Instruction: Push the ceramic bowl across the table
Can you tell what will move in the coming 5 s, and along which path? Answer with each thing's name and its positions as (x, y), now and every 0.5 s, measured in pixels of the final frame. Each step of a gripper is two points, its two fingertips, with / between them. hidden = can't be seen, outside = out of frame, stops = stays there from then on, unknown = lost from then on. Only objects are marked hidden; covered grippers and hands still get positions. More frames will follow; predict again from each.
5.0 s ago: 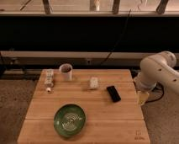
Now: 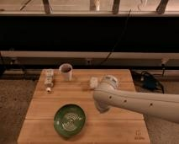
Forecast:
green ceramic bowl: (70, 121) (69, 121) (67, 121) (66, 122) (65, 122) (64, 122) (63, 122) (61, 123) (60, 123) (57, 124) (54, 125)
robot's right gripper: (99, 113)/(98, 111) (96, 115)/(95, 114) (93, 118)/(93, 116) (91, 120)/(90, 118) (87, 121)/(86, 119) (83, 120)/(82, 119) (81, 119)/(80, 118) (79, 119)/(79, 117) (78, 118)/(77, 117) (77, 120)/(76, 119) (74, 123)/(73, 122)

